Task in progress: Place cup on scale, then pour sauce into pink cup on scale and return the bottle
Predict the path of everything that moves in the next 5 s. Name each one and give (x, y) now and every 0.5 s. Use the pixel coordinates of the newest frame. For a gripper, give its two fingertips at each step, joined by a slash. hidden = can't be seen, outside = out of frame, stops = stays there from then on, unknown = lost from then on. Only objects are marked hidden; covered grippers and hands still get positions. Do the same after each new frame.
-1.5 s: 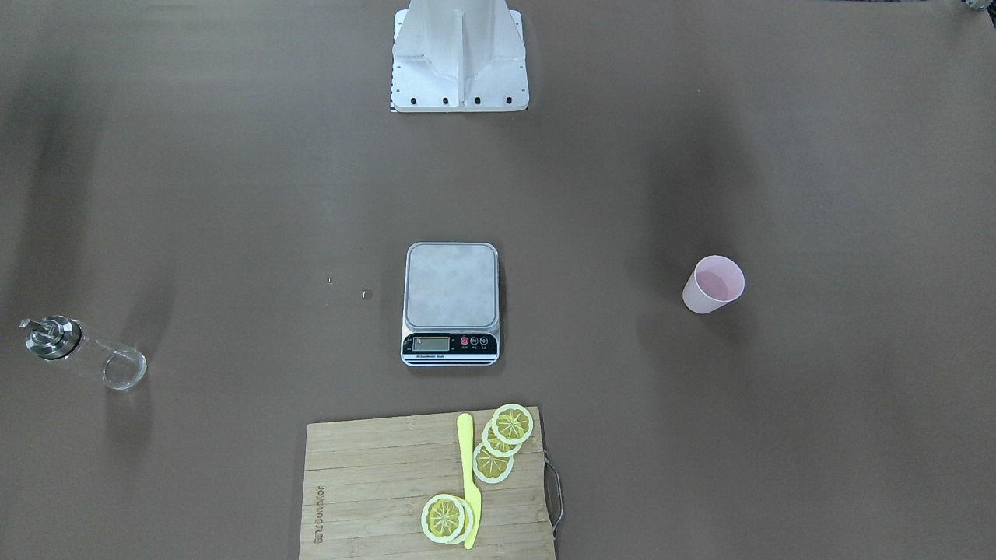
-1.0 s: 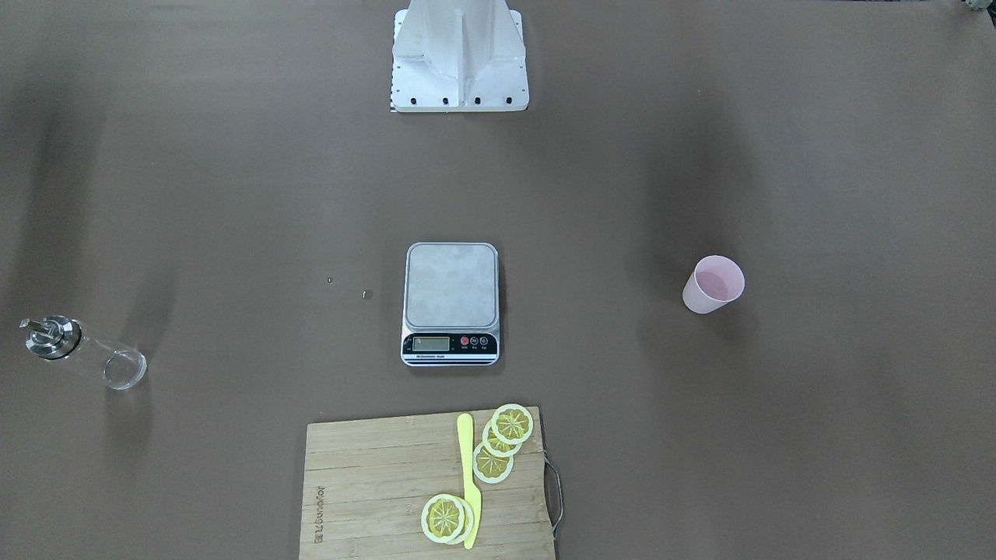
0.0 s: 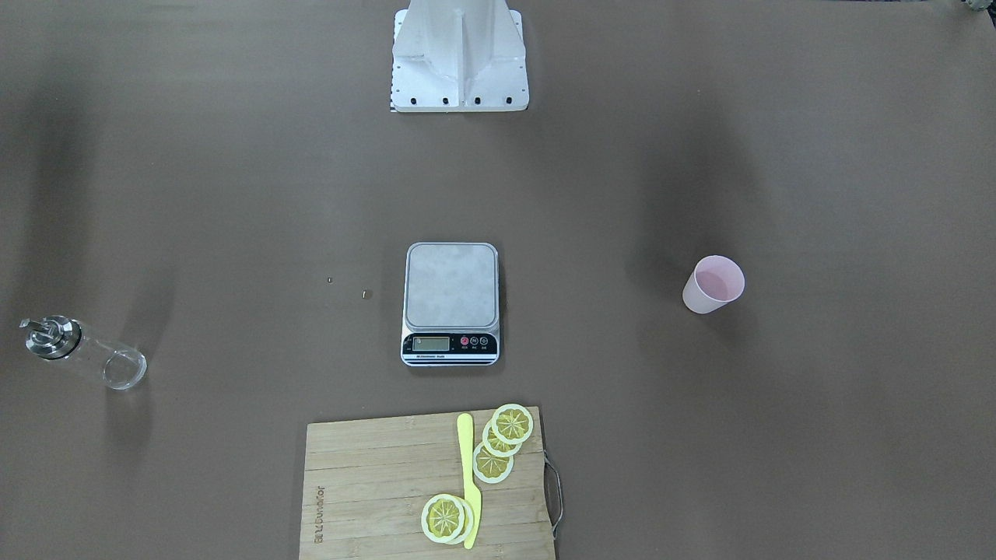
pink plastic cup: (713, 285) (713, 285) (713, 285) (713, 285) (713, 285) (713, 285) (713, 285) (711, 284) (710, 284) (702, 282) (652, 276)
right gripper: outside outside outside outside (967, 216)/(988, 230) (862, 240)/(921, 254) (760, 269)/(815, 273) (744, 276)/(783, 278) (738, 280)/(760, 282) (727, 282)/(734, 284) (677, 276)/(683, 276)

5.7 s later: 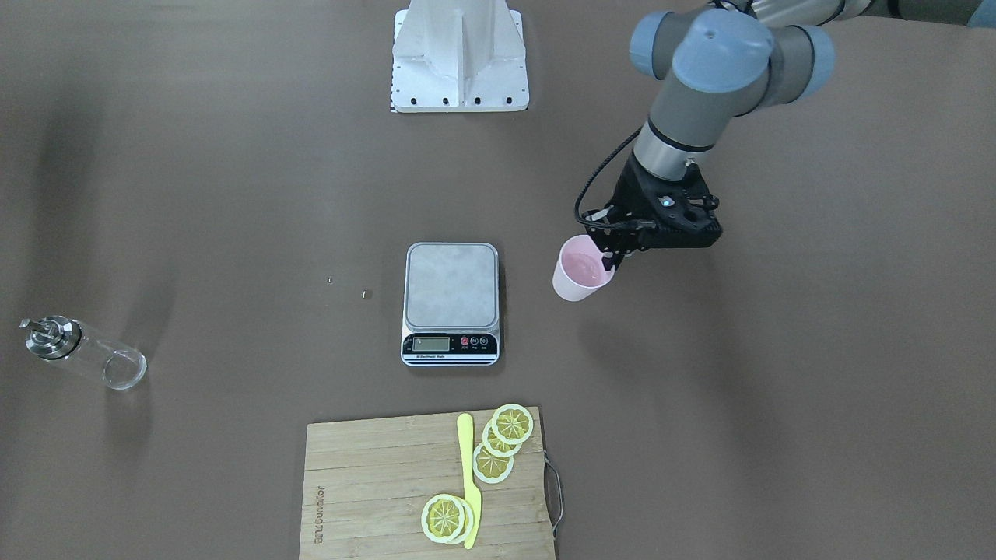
pink plastic cup: (582, 268) (531, 268) (480, 268) (453, 272) stops
right gripper: (607, 268)/(613, 266) (555, 266)/(561, 265) (504, 265)/(510, 265) (476, 269)/(483, 269) (474, 275)/(482, 275) (472, 273)/(480, 273) (467, 271)/(479, 271) (449, 262)/(484, 263) (447, 250)/(504, 251) (490, 229)/(565, 230) outside

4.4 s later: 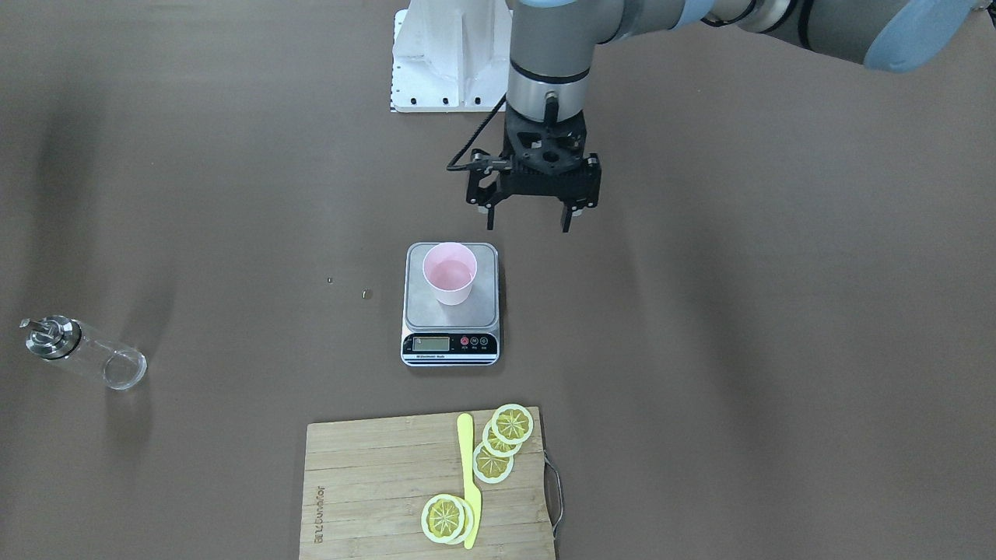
left gripper: outside outside outside (4, 224)/(56, 218) (23, 238)/(84, 233) (42, 251)/(112, 248) (57, 286)/(129, 284) (69, 311)/(140, 310) (81, 323)/(151, 323) (92, 335)/(160, 335) (93, 339)/(162, 338)

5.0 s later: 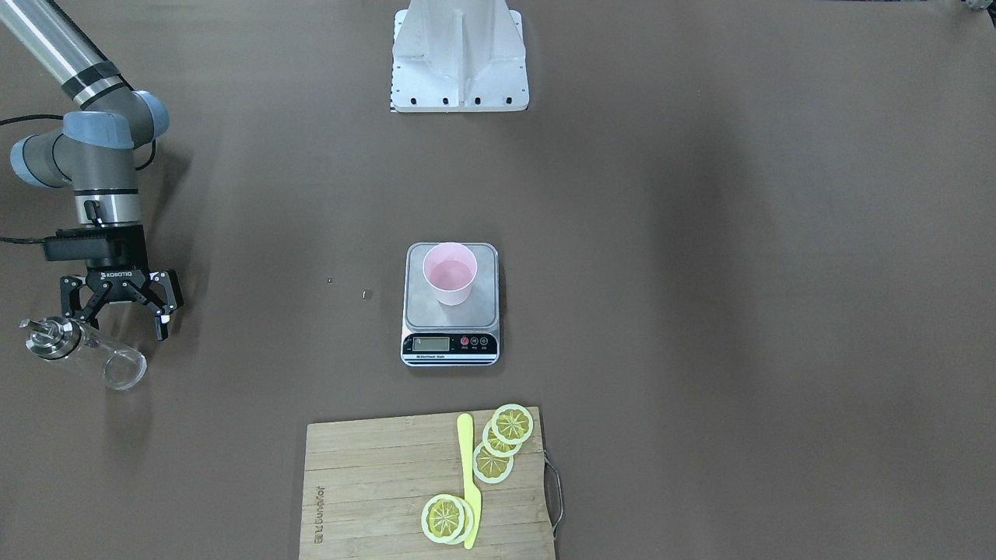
clear glass bottle with metal spout: (87, 353) (87, 353) (87, 353) (87, 353) (87, 353) (87, 353) (88, 355) (88, 356) (98, 352) (117, 344) (142, 326)
left gripper: (93, 339)/(162, 338) (87, 343)/(156, 342) (81, 348)/(151, 348) (78, 356)/(147, 355) (74, 365)/(143, 363) (72, 373)/(140, 370) (75, 377)/(138, 374) (78, 381)/(136, 378) (90, 379)/(145, 375) (110, 371)/(165, 366) (129, 354)/(185, 349)

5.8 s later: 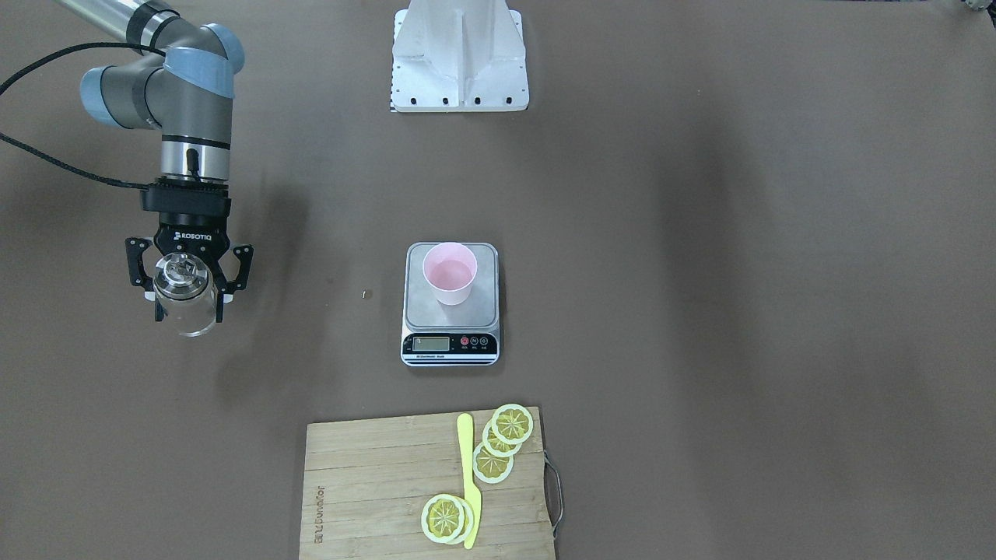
clear glass bottle with metal spout: (187, 294) (209, 284) (233, 266) (258, 248) (282, 229) (290, 225) (295, 224) (300, 223) (300, 227) (295, 235) (305, 242)
left gripper: (159, 320)/(218, 320) (176, 308)/(236, 312) (195, 286)/(244, 288) (214, 263)/(251, 261) (233, 240)/(257, 235) (240, 234)/(261, 226) (244, 231)/(263, 220) (248, 229)/(266, 217) (249, 232)/(266, 219) (245, 240)/(264, 226) (256, 243)/(272, 228)

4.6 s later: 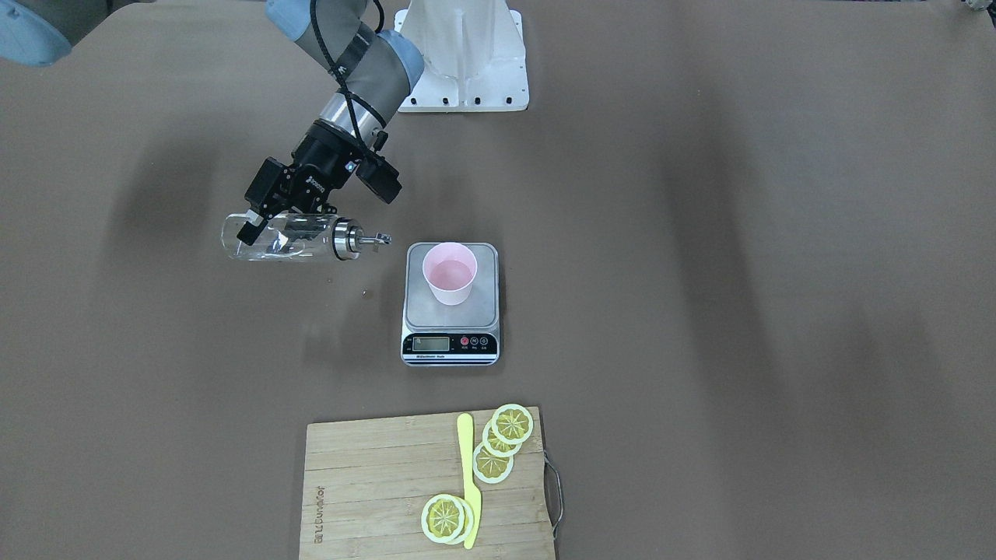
clear glass bottle with metal spout: (294, 236) (307, 243) (313, 246) (319, 248) (326, 245) (335, 240) (338, 231) (339, 222) (338, 219) (337, 215) (335, 211)
left gripper: (244, 241)/(263, 227) (258, 244)/(274, 228) (265, 246)/(280, 231) (270, 248)/(286, 233) (279, 244)/(293, 229) (288, 237)/(301, 221) (292, 225)/(305, 211) (294, 213)/(307, 200) (294, 209)/(307, 197) (294, 205)/(306, 193) (293, 200)/(306, 189)

